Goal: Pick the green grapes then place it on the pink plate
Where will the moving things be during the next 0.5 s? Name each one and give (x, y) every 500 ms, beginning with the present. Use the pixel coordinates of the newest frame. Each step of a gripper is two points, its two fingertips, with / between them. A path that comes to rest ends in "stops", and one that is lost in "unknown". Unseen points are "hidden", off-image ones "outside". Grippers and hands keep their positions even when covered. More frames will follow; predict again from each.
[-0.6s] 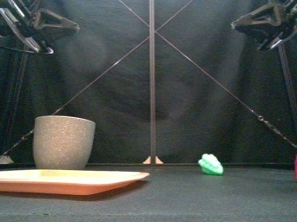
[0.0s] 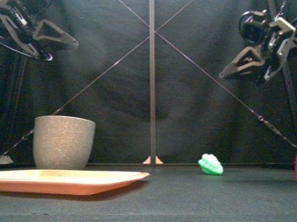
right gripper: (220, 76)/(221, 77) (213, 100)/(219, 112)

